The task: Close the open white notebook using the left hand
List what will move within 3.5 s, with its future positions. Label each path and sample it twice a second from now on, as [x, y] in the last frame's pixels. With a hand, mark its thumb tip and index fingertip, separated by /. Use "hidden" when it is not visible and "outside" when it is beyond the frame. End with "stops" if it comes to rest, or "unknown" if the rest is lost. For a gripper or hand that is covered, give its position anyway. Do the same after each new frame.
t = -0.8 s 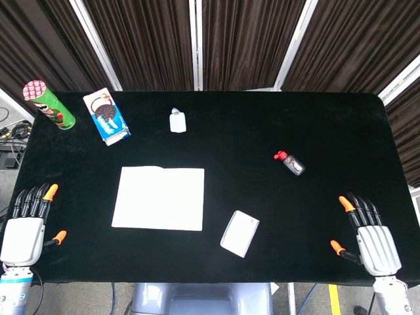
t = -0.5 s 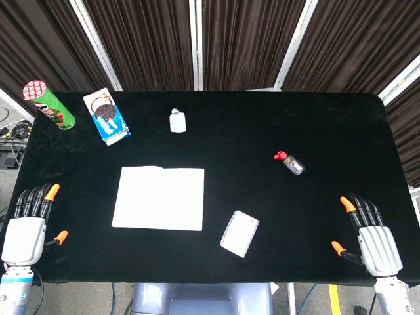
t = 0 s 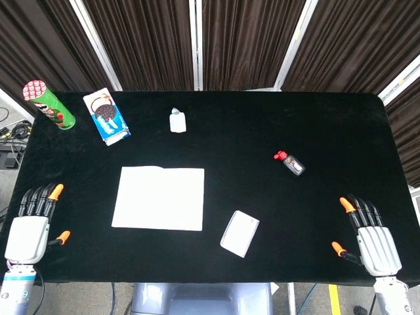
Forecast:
white notebook: [159, 198] [159, 198] [159, 198] [160, 198] [163, 195] [171, 193] [180, 197] [181, 198]
left robot hand: [68, 232]/[62, 185] [94, 231]/[96, 190] [116, 230]/[125, 194] [124, 226]/[134, 193] [128, 221]/[139, 189] [143, 217]/[155, 184] [151, 210]/[162, 179] [102, 221]/[106, 180]

